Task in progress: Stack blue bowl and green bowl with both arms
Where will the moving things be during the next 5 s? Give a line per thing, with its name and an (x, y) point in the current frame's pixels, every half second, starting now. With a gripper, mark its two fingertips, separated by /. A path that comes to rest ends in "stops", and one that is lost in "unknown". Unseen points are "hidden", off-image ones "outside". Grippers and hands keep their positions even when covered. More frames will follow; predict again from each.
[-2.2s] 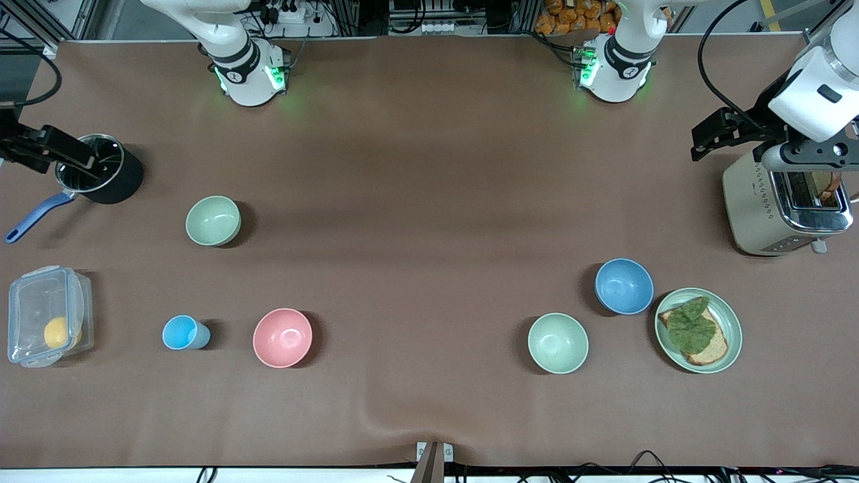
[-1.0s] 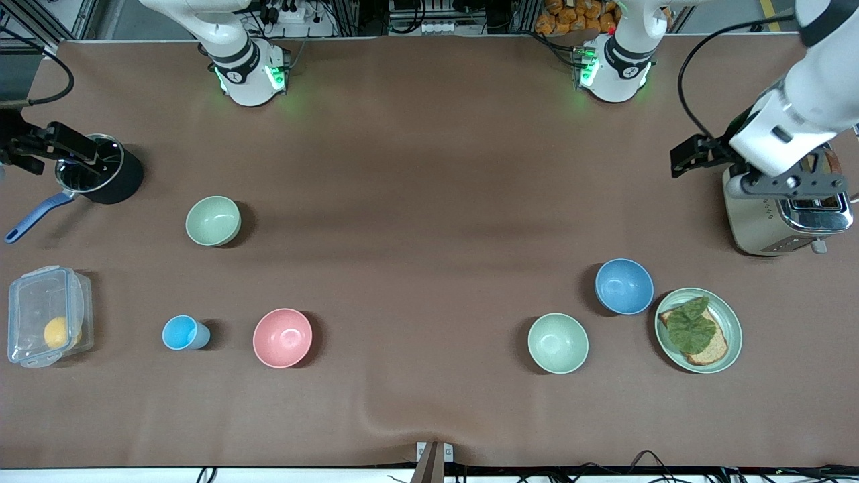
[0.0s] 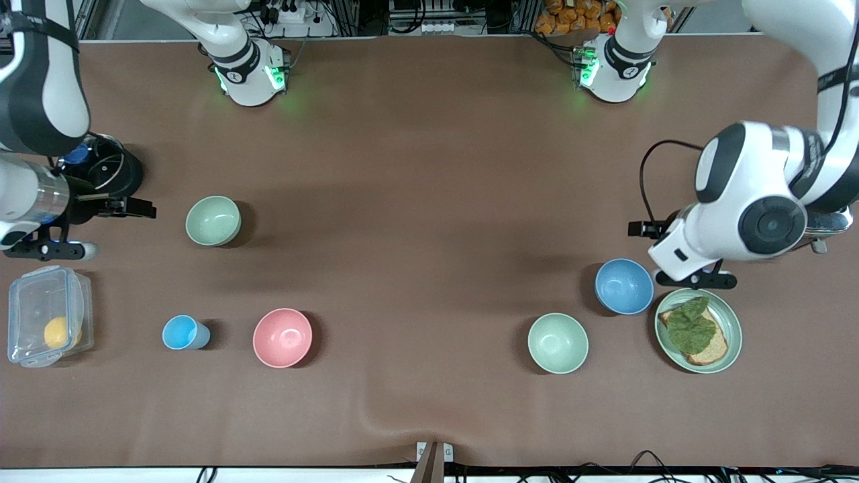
green bowl: (213, 221) (213, 221) (213, 221) (213, 221) (213, 221) (221, 218) (229, 214) (268, 213) (327, 208) (376, 202) (414, 195)
blue bowl: (624, 286) (624, 286) (624, 286) (624, 286) (624, 286) (620, 289) (616, 292) (615, 293) (618, 293) (614, 291) (601, 287)
robot's left gripper: (638, 232)/(683, 233) (639, 260)/(683, 261) (644, 287)/(685, 283) (631, 298)/(669, 293) (622, 294)/(658, 290) (627, 292)/(644, 289) (633, 291)/(637, 290) (633, 291)/(637, 290) (643, 294)/(645, 294) (636, 283)/(638, 282) (627, 279)/(629, 278)
robot's right gripper: (109, 212)/(153, 213) (139, 203)/(177, 205) (151, 205)/(185, 209) (153, 212)/(181, 215) (172, 217)/(191, 220) (192, 215)/(193, 215) (201, 208)/(203, 209) (242, 206)/(243, 206) (312, 201)/(313, 201) (364, 193)/(365, 193) (397, 185)/(398, 186)

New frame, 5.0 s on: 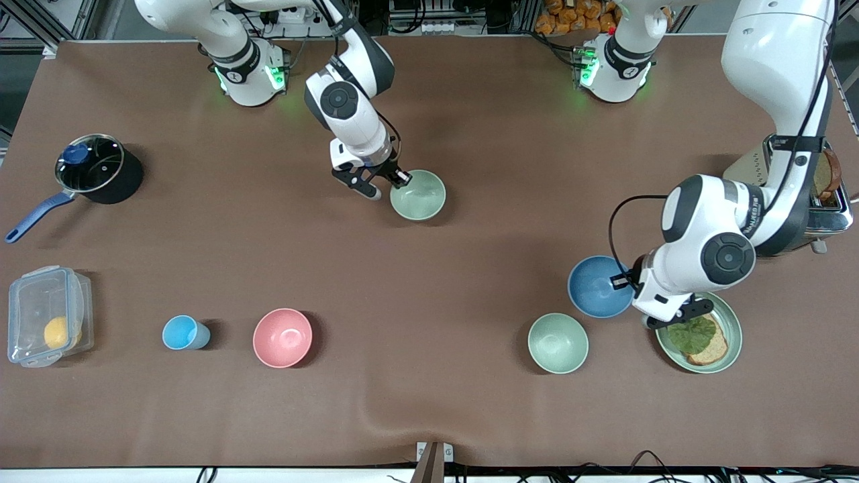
blue bowl: (600, 287) (557, 270) (507, 239) (467, 214) (443, 201) (424, 194) (422, 197) stops
robot's left gripper: (624, 278)/(626, 278) (577, 261)/(579, 260) (515, 224)/(517, 224) (490, 206)/(492, 206) (464, 193)/(466, 192) (446, 188)/(448, 187) (444, 193)/(446, 192) (440, 194)/(443, 193) (427, 209)/(452, 200) (456, 241)/(489, 223) (524, 262)/(559, 240)
robot's right gripper: (398, 185)/(399, 185) (403, 190)/(404, 190) (397, 185)/(412, 195) (376, 189)/(399, 211) (383, 188)/(396, 217) (378, 198)/(385, 230) (383, 197)/(388, 229) (385, 197)/(390, 229) (386, 197)/(391, 229) (383, 198)/(392, 228) (358, 207)/(370, 236)

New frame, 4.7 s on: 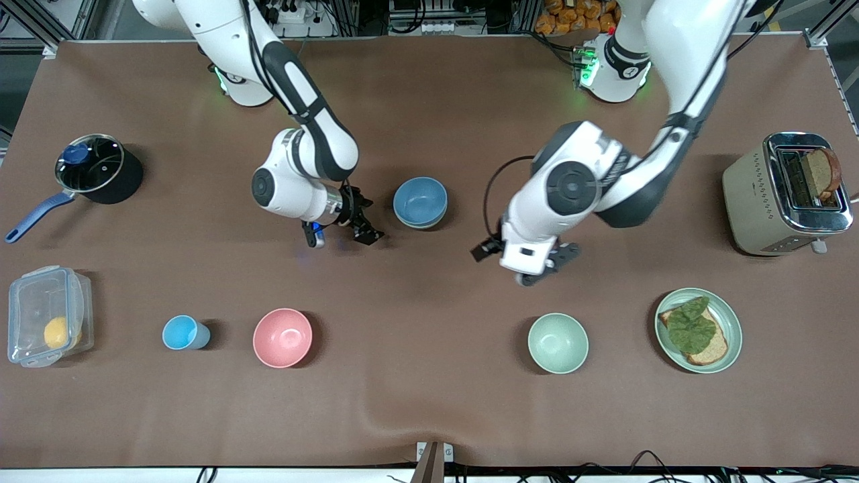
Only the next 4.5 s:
robot's left gripper: (482, 253)/(515, 233) (572, 274)/(609, 252) (608, 255)/(644, 229) (588, 235)/(622, 210) (650, 216)/(696, 200) (677, 197)/(727, 181) (696, 153)/(749, 145) (704, 154)/(760, 155) (719, 160)/(776, 162) (719, 158)/(777, 160)
robot's right gripper: (371, 205)/(381, 234) (347, 206)/(360, 235) (292, 204)/(309, 232) (213, 193)/(237, 221) (166, 193)/(193, 220) (118, 180)/(155, 198) (60, 174)/(107, 183) (39, 184)/(92, 187) stops

